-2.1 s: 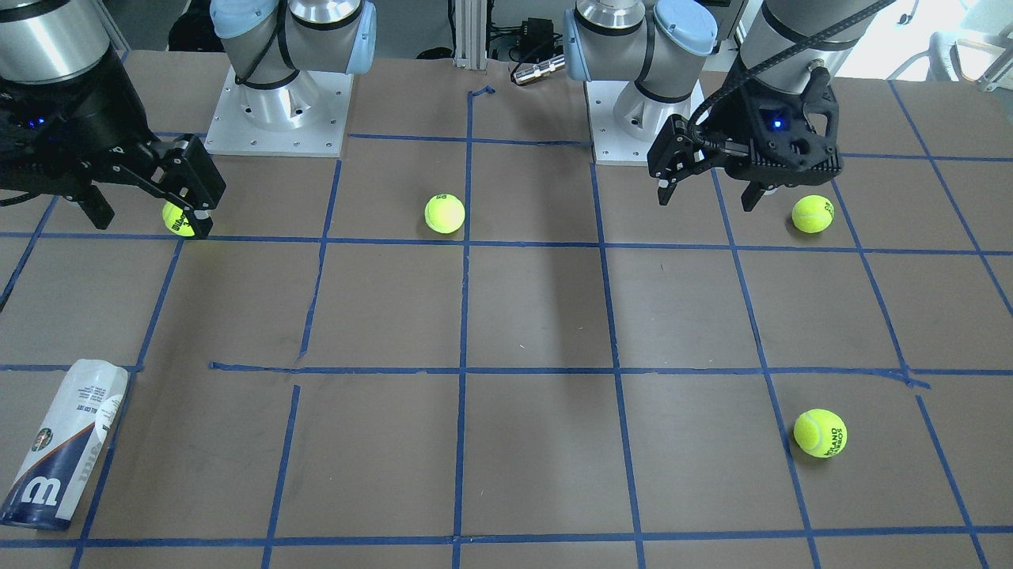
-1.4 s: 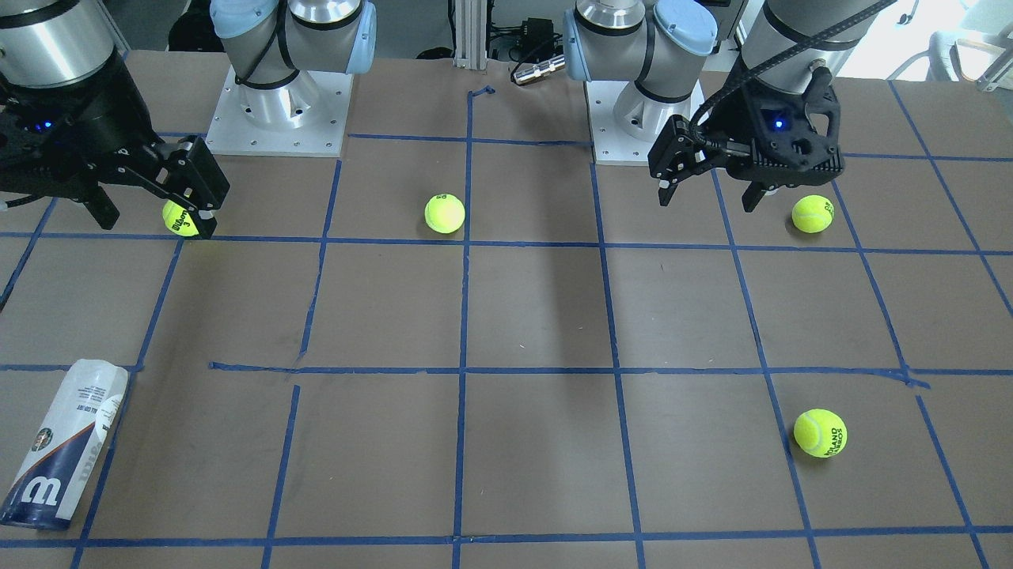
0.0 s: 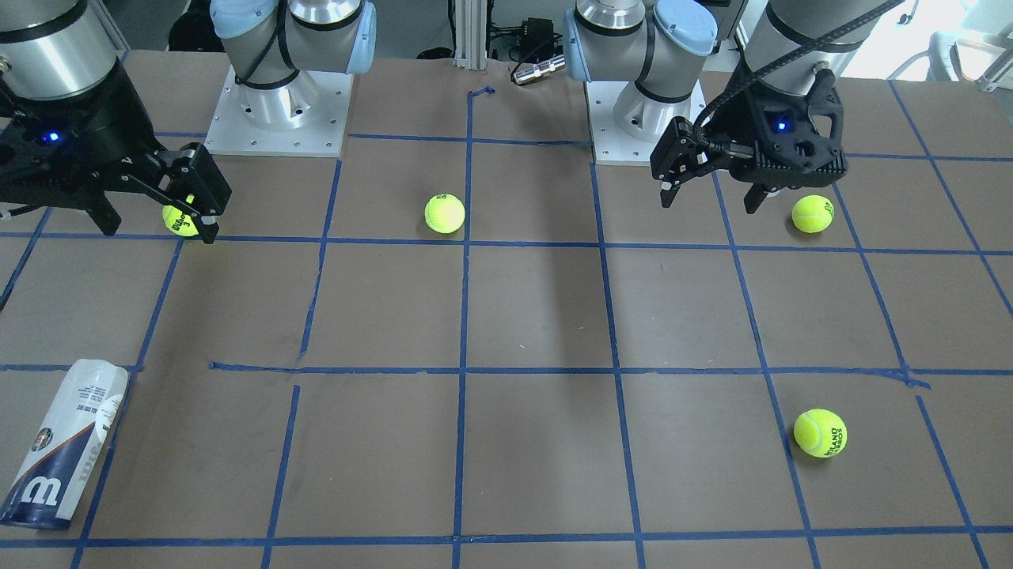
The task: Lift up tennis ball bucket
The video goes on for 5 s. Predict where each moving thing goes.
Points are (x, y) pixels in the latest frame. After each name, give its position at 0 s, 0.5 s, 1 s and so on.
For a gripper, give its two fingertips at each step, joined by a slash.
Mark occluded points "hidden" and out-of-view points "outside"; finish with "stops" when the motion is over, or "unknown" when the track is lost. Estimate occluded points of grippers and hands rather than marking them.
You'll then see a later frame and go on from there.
white and blue tennis ball can: (65, 444) (65, 444) (65, 444) (65, 444) (67, 444) (70, 445) (70, 446) (70, 448) (125, 452) (297, 463) (415, 462)
robot's left gripper: (742, 208)/(666, 204) (744, 209)/(668, 204) (744, 209)/(668, 204) (743, 213)/(667, 209) (743, 215)/(667, 211) (743, 216)/(667, 211) (743, 215)/(667, 211) (743, 215)/(667, 211) (775, 218)/(701, 218) (787, 218)/(713, 219) (795, 218)/(721, 220)
robot's right gripper: (211, 233)/(120, 225) (212, 257)/(124, 249) (138, 348)/(62, 332) (96, 419)/(27, 406) (99, 446)/(32, 436) (102, 444)/(34, 437) (98, 442)/(45, 438) (92, 442)/(41, 441) (144, 445)/(88, 457) (306, 444)/(261, 477) (438, 436)/(424, 480)

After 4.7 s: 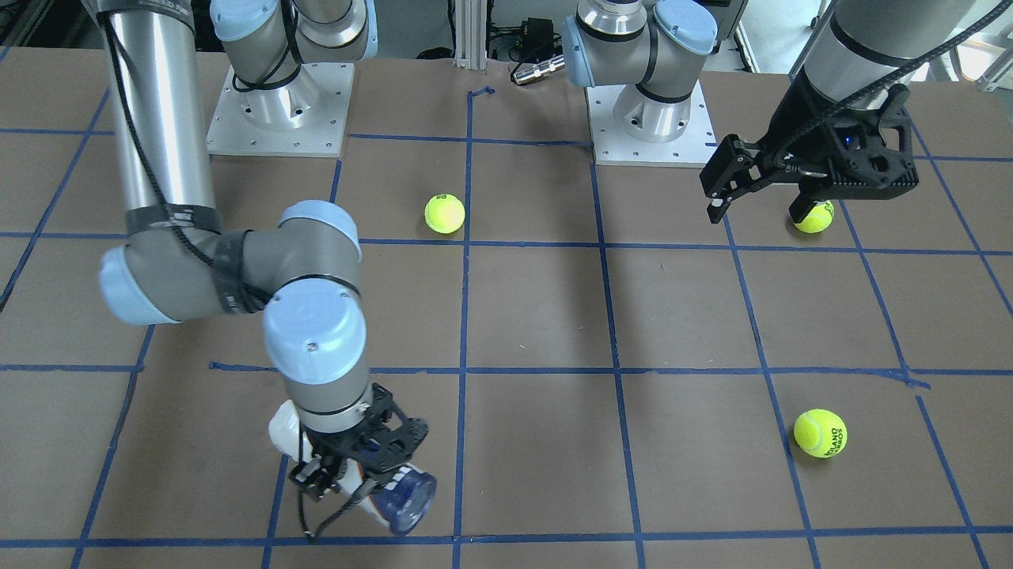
white and blue tennis ball can: (353, 466) (445, 461) (498, 455) (527, 449) stops
robot's left gripper: (789, 218)/(714, 219) (798, 218)/(724, 221) (816, 223)/(742, 223) (820, 226)/(747, 225) (818, 226)/(746, 225) (810, 236)/(739, 233) (776, 295)/(714, 294) (719, 367)/(670, 371) (675, 402)/(635, 409) (642, 425)/(609, 433) (617, 432)/(589, 440)
robot's right gripper: (364, 443)/(329, 481) (457, 436)/(452, 481) (515, 433)/(523, 476) (525, 427)/(534, 474) (534, 416)/(548, 471) (501, 408)/(507, 469) (380, 374)/(344, 442) (333, 280)/(256, 327) (335, 231)/(243, 248) (320, 204)/(229, 211) (283, 206)/(193, 201)

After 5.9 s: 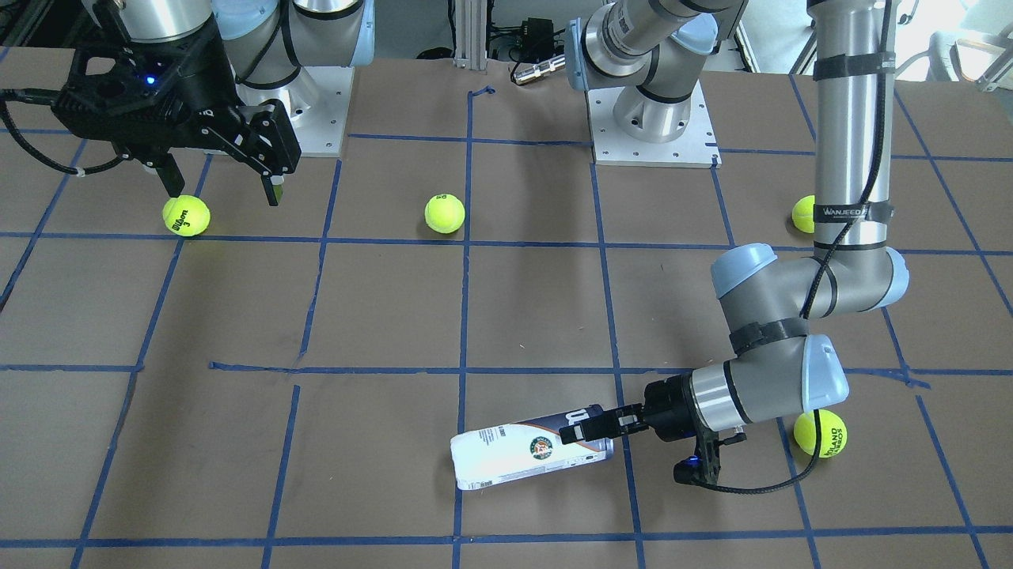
white and blue tennis ball can: (532, 449) (541, 452) (565, 456) (583, 455) (588, 448) (585, 442) (582, 435) stops
robot's left gripper: (584, 431)/(561, 437) (573, 439)/(570, 440) (597, 458)/(597, 458) (595, 447)/(595, 447) (576, 430)/(576, 430) (565, 413)/(562, 413) (588, 397)/(533, 400) (611, 353)/(533, 357) (679, 290)/(596, 290) (740, 235)/(659, 232) (753, 200)/(673, 197)

